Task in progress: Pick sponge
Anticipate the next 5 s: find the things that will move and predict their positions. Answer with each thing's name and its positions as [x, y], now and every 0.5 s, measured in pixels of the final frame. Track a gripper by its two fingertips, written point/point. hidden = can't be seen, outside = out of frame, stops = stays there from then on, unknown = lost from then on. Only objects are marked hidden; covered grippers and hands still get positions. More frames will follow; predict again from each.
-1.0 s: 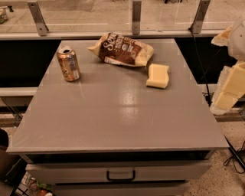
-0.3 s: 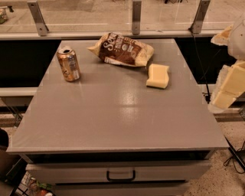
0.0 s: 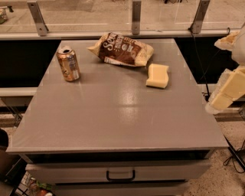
robot gripper: [210, 110]/[216, 44] [195, 109]/[213, 52] [174, 101]/[201, 57] [159, 89]/[189, 56] [148, 84]/[179, 58] [146, 86]/[177, 63] [144, 89]/[176, 67] [142, 89]/[174, 69] [142, 87]/[167, 70] [143, 83]/[160, 71] [146, 81]/[159, 70]

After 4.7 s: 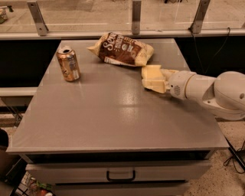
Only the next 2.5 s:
yellow sponge: [153, 77] [155, 74] [157, 72] [167, 60] [171, 47] [171, 35]
robot gripper: [144, 82]/[158, 72] [147, 80]/[160, 69] [150, 77]/[162, 67] [161, 66]/[173, 54] [167, 53]/[177, 40] [168, 43]/[177, 28]

